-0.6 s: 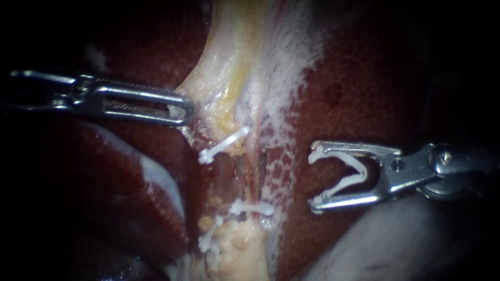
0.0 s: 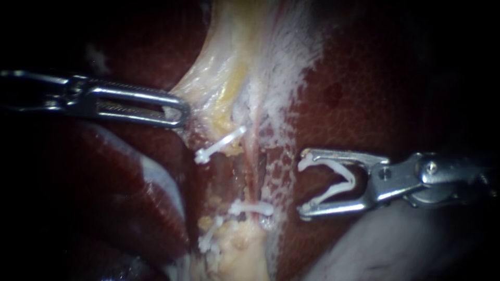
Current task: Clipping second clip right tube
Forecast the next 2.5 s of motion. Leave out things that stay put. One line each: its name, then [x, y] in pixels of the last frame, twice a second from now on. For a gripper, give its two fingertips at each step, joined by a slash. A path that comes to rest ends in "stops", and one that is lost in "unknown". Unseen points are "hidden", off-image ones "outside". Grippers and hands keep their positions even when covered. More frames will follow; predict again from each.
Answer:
white V-shaped surgical clip: [327, 180] [294, 204] [267, 209] [248, 213] [247, 219] [248, 225]
gallbladder with tubes: [229, 93] [214, 96] [208, 97] stops
white straight surgical clip: [220, 145] [198, 154] [190, 157] stops
left gripper: [189, 111]/[187, 118] [164, 120]/[162, 127] [154, 122]/[152, 128] stops
right gripper: [302, 155]/[299, 213] [271, 178]/[268, 234] [246, 183]/[241, 237] [228, 187]/[222, 242] [227, 195]/[221, 249] [227, 201]/[222, 253]

